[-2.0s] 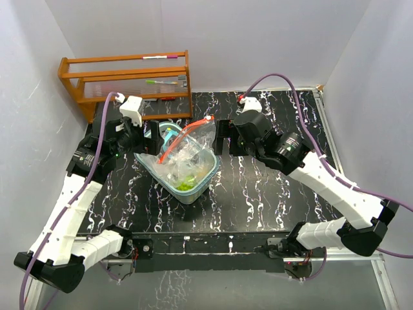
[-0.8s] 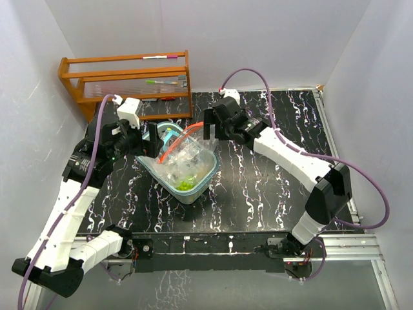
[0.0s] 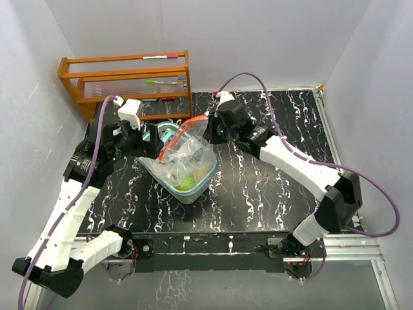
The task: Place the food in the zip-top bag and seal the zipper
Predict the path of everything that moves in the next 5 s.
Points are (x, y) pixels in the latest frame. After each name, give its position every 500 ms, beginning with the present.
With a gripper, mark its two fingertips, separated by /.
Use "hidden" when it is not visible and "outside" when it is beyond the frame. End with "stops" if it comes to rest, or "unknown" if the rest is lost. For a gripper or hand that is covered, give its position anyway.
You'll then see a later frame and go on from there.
clear bag with red zipper: (188, 147) (237, 123) (246, 176) (249, 172) stops
clear bag with blue zipper: (174, 158) (174, 158) (174, 158) (174, 158) (174, 158) (174, 158) (174, 158) (175, 157) (190, 142) (204, 130) (211, 134)
robot's left gripper: (139, 138)/(163, 143) (139, 138)/(164, 144) (140, 138)/(164, 144) (141, 138)/(165, 144) (122, 139)/(149, 139) (97, 134)/(128, 131) (99, 134)/(129, 131) (96, 135)/(127, 132) (96, 135)/(127, 132) (104, 133)/(134, 132) (164, 130)/(179, 138)
robot's right gripper: (204, 135)/(206, 135) (258, 114)/(260, 114) (264, 166)/(271, 169) (247, 156)/(270, 163) (189, 154)/(212, 149) (179, 153)/(201, 149) (160, 156)/(182, 148) (161, 152)/(177, 146) (172, 135)/(173, 134) (219, 119)/(221, 119) (236, 129)/(238, 130)

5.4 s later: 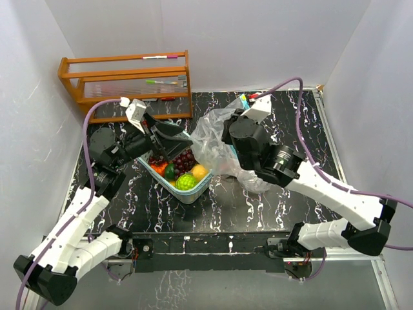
clear bag with blue zipper: (217, 137) (212, 127) (215, 125) (213, 123) (215, 123) (213, 129) (217, 138) (218, 139) (219, 142) (215, 141) (185, 132)
robot's left gripper: (183, 129)/(192, 141) (201, 134)/(213, 145) (210, 133)/(226, 144) (212, 128)/(227, 137) (221, 129)/(225, 131) (211, 136)/(213, 137) (204, 137)/(219, 153) (213, 137)/(226, 149) (224, 136)/(229, 140) (219, 137)/(221, 138) (182, 125)/(184, 126)
robot's right gripper: (226, 121)/(227, 121) (218, 113)/(220, 113) (214, 113)/(216, 114) (211, 114)/(212, 115) (212, 114)/(213, 115) (221, 120)/(222, 120) (222, 127)/(224, 128) (218, 127)/(220, 128) (216, 129)/(218, 129) (216, 128)/(226, 132) (236, 129)/(251, 132)

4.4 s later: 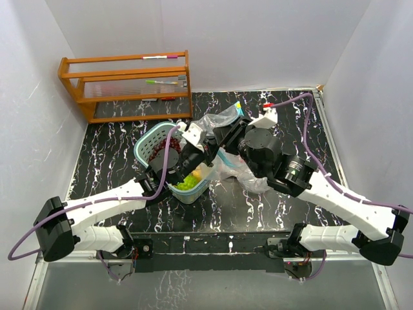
clear bag with red zipper: (249, 172) (249, 172) (249, 172) (249, 172) (249, 172) (249, 172) (254, 172) (260, 172) stops
clear bag with blue zipper: (218, 141) (198, 135) (135, 124) (122, 129) (115, 131) (113, 132) (118, 132) (124, 133) (121, 141) (118, 147) (119, 147)
light blue plastic basket: (177, 162) (177, 162) (177, 162) (177, 162) (178, 162) (182, 160) (193, 161) (208, 164) (208, 164) (208, 165) (208, 169)
dark red grape bunch: (163, 151) hidden (163, 151) (163, 151) (164, 150) (174, 146) (190, 146) (207, 148) (208, 148) (207, 150) (205, 153)
dark red grape bunch: hidden hidden (184, 161) (184, 161) (185, 161) (190, 161) (203, 164) (217, 168) stops
bumpy green fruit: (186, 183) (186, 183) (186, 183) (186, 183) (185, 183) (180, 181) (187, 183) (197, 186) (197, 186) (197, 187) (197, 191)
round yellow fruit: (201, 172) (201, 172) (201, 172) (201, 172) (201, 173) (201, 176) (209, 181) (219, 187) (219, 187) (219, 188) (220, 191)
small orange pumpkin: hidden hidden (161, 167) (161, 167) (162, 166) (167, 161) (180, 159) (197, 158) (197, 158) (197, 159) (195, 162)
dark green avocado: hidden hidden (170, 171) (170, 171) (171, 171) (175, 167) (186, 167) (200, 168) (201, 168) (201, 168) (199, 172)
yellow banana: hidden (172, 182) (172, 182) (172, 182) (172, 181) (169, 177) (178, 176) (191, 176) (192, 176) (192, 176) (191, 181)
robot's left gripper: (222, 137)/(224, 137) (193, 130)/(194, 130) (120, 117)/(122, 117) (117, 124)/(119, 124) (112, 126)/(114, 126) (109, 127)/(111, 127) (116, 126)/(119, 126) (122, 127)/(124, 127) (126, 135)/(128, 135) (113, 140)/(115, 140) (112, 141)/(114, 141)
robot's right gripper: (215, 128)/(222, 131) (233, 127)/(247, 130) (210, 144)/(234, 142) (201, 138)/(216, 128) (179, 143)/(191, 132) (191, 139)/(193, 138) (229, 150)/(232, 150) (225, 151)/(242, 151) (202, 149)/(223, 146) (205, 158)/(224, 156) (213, 165)/(221, 164)

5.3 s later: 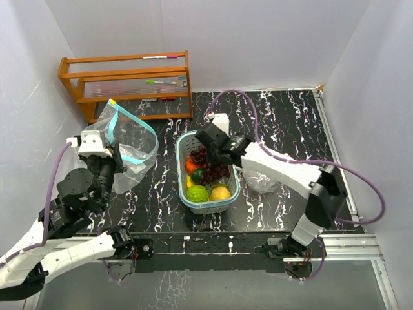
clear bag with blue zipper: (121, 147) (134, 145) (136, 150) (135, 150) (134, 151) (133, 152) (135, 150) (148, 148) (160, 155) (167, 157) (168, 157)
dark red grape bunch: (204, 156) (215, 146) (203, 156) (206, 159) (206, 159) (206, 156) (206, 150) (206, 142) (193, 154) (185, 161) (185, 156)
dark red grape bunch: (216, 172) (223, 165) (218, 175) (219, 176) (220, 176) (218, 174) stops
robot's left gripper: (116, 140)/(118, 140) (133, 138)/(135, 138) (134, 142)/(136, 142) (135, 142)/(136, 142) (131, 143)/(133, 143) (131, 144)/(132, 144) (133, 143)/(134, 143) (148, 140)/(150, 140) (163, 148)/(165, 148) (169, 148)/(170, 149) (172, 153)/(173, 154)
robot's right gripper: (213, 156)/(216, 156) (212, 139)/(215, 138) (198, 155)/(205, 153) (196, 156)/(219, 153) (199, 153)/(221, 155) (208, 150)/(216, 151) (208, 144)/(214, 144) (203, 141)/(209, 139) (191, 152)/(194, 147) (184, 163)/(186, 158) (179, 151)/(183, 148)

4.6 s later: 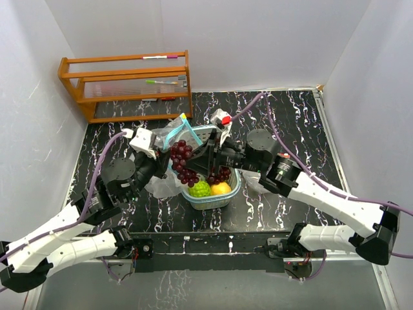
clear bag with blue zipper: (168, 157) (168, 157) (173, 159) (175, 163) (177, 167) (173, 163) (169, 160) (163, 161) (161, 172) (161, 176) (164, 177)
dark red grape bunch: (184, 163) (186, 154) (190, 154) (188, 158) (185, 162) (179, 159) (174, 158) hidden (158, 180) stops
robot's left gripper: (170, 149)/(172, 149) (175, 155)/(177, 156) (188, 157)/(190, 158) (178, 155)/(180, 155) (173, 154)/(175, 154) (172, 154)/(173, 154) (146, 146)/(148, 146) (136, 158)/(138, 158) (147, 168)/(148, 168) (148, 173)/(149, 173) (150, 173)/(151, 173)
robot's right gripper: (182, 162)/(184, 157) (179, 147)/(184, 144) (182, 146)/(187, 144) (184, 155)/(199, 150) (202, 161)/(219, 158) (200, 160)/(207, 159) (184, 132)/(185, 132) (177, 147)/(179, 147) (178, 161)/(193, 156) (200, 157)/(220, 155) (202, 167)/(223, 164)

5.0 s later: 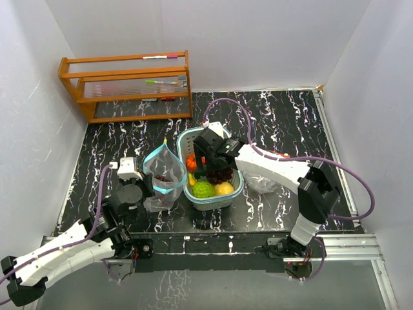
dark red grape bunch: (219, 172) (219, 172) (217, 171) (201, 164) (184, 156) (175, 162) (171, 172) (168, 175) (166, 177) (164, 179) (164, 181)
bumpy green fruit: (203, 190) (204, 190) (204, 190) (206, 190) (208, 189) stops
robot's left gripper: (150, 173)/(151, 173) (149, 172)/(151, 172) (149, 172)/(151, 172) (151, 172)/(152, 172) (154, 172)/(156, 171) (153, 171)/(154, 171) (153, 171)/(155, 171) (154, 170)/(155, 170) (147, 157)/(148, 157) (147, 168)/(148, 168) (145, 168)/(147, 168)
robot's right gripper: (203, 167)/(223, 164) (208, 171)/(229, 168) (218, 166)/(221, 165) (212, 140)/(216, 139) (182, 138)/(185, 137) (167, 148)/(170, 146) (166, 162)/(171, 160) (162, 159)/(176, 153) (194, 162)/(214, 158) (198, 183)/(219, 175) (202, 190)/(220, 184)

